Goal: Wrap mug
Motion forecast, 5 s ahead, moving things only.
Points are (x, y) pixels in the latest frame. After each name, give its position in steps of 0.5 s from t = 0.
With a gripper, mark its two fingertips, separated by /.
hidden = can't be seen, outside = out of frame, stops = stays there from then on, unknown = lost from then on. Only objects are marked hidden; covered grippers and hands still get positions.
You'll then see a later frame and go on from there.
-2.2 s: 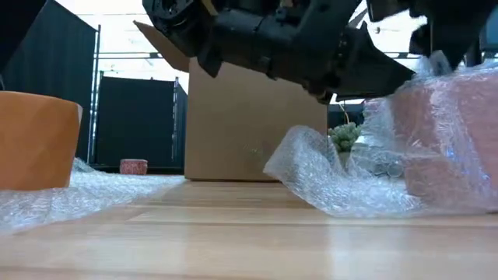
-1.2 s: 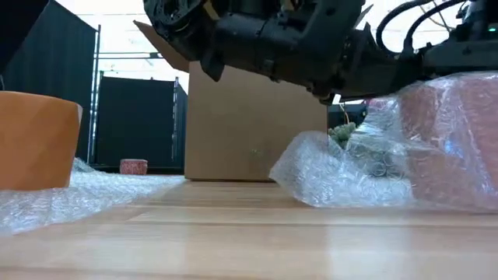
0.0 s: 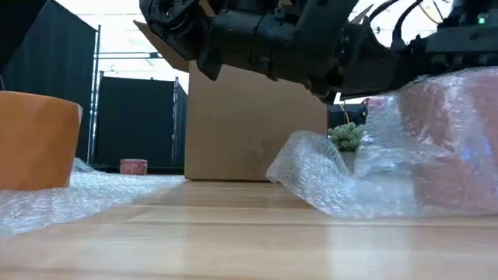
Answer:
right gripper: (469, 119)/(477, 119) (447, 101)/(455, 101) (451, 105)/(459, 105) (464, 120)/(472, 120) (466, 116)/(474, 116) (465, 107)/(473, 107) (467, 110)/(475, 110) (469, 113)/(477, 113) (471, 117)/(479, 117) (466, 112)/(474, 112) (457, 100)/(465, 100)

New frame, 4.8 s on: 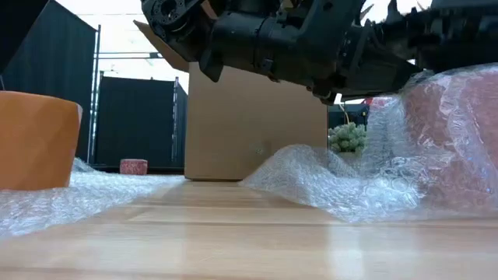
left gripper: (426, 70)/(422, 78) (426, 70)/(422, 78) (426, 69)/(422, 77) (425, 69)/(421, 77) (425, 69)/(421, 77) (426, 70)/(422, 78) (426, 70)/(422, 78) (427, 70)/(423, 78) (425, 71)/(420, 80) (421, 71)/(411, 88) (422, 61)/(407, 81)
right gripper: (459, 103)/(467, 103) (454, 96)/(461, 96) (462, 103)/(469, 103) (466, 108)/(473, 108) (459, 102)/(466, 102) (451, 93)/(459, 93) (464, 107)/(472, 107) (468, 115)/(475, 115) (464, 106)/(472, 106) (462, 95)/(470, 95) (466, 91)/(474, 91)

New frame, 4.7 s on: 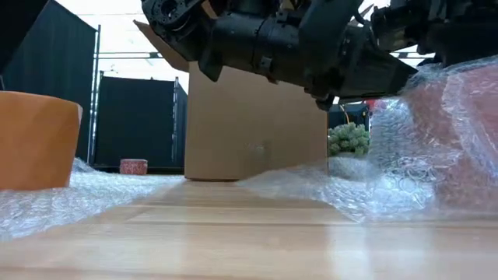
bubble wrap sheet: (411, 154) (410, 153) (409, 152) (409, 152) (410, 150) (410, 148) (410, 148) (409, 143) (408, 134) (406, 126) (407, 112)
left gripper: (419, 71)/(406, 93) (423, 54)/(407, 73) (372, 87)/(363, 97) (335, 114)/(331, 118) (306, 129)/(302, 133) (278, 152)/(274, 155) (284, 172)/(279, 174) (304, 146)/(298, 149) (334, 86)/(329, 90) (364, 25)/(360, 31) outside
right gripper: (463, 93)/(471, 93) (468, 90)/(476, 90) (465, 91)/(473, 91) (464, 89)/(472, 89) (431, 70)/(438, 71) (390, 62)/(397, 63) (389, 89)/(398, 91) (405, 91)/(413, 93) (438, 92)/(448, 93) (472, 93)/(482, 93) (477, 85)/(487, 85)

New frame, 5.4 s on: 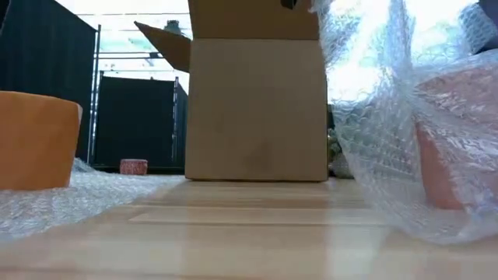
bubble wrap sheet: (419, 117) (437, 110) (438, 111) (438, 111) (438, 112) stops
left gripper: outside outside outside outside outside (315, 75)/(302, 81) (372, 4)/(363, 14) outside (381, 3)/(370, 14) (375, 24)/(365, 34) (364, 59)/(356, 67)
right gripper: (481, 66)/(492, 66) outside outside (470, 66)/(481, 66) (472, 66)/(483, 66) (476, 66)/(486, 66) stops

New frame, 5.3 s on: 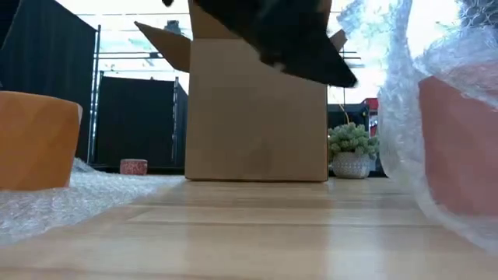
bubble wrap sheet: (437, 117) (432, 118) (427, 120) (426, 120) (428, 118) (450, 135) (452, 128) (455, 121) (457, 119) stops
left gripper: (357, 80)/(351, 86) (387, 58)/(380, 65) (416, 37)/(409, 44) (444, 19)/(436, 29) (455, 22)/(447, 33) (467, 27)/(455, 43) (456, 25)/(446, 41) (446, 22)/(436, 39) (432, 53)/(411, 75) (432, 80)/(409, 103) (445, 84)/(425, 108)
right gripper: (476, 66)/(487, 66) (476, 66)/(487, 66) (476, 66)/(487, 66) (476, 66)/(487, 66) (476, 66)/(487, 66) (476, 66)/(487, 66) (476, 68)/(487, 68) (476, 70)/(487, 70) (475, 78)/(486, 78) stops

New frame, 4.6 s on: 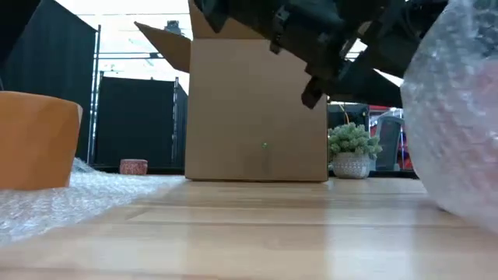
left gripper: (433, 84)/(412, 107) (447, 84)/(428, 109) (405, 72)/(385, 89) (394, 96)/(370, 108) (393, 96)/(369, 108) (396, 92)/(372, 105) (395, 93)/(371, 105) (393, 68)/(370, 83) (391, 44)/(370, 61) (407, 35)/(388, 52) (423, 26)/(407, 44)
right gripper: (476, 78)/(487, 78) (472, 78)/(482, 78) (465, 82)/(476, 82) (463, 105)/(473, 105) (459, 107)/(469, 107) (455, 103)/(465, 103) (458, 107)/(468, 107) (454, 83)/(465, 83) (451, 58)/(463, 58) (454, 71)/(465, 71) (456, 83)/(467, 83)

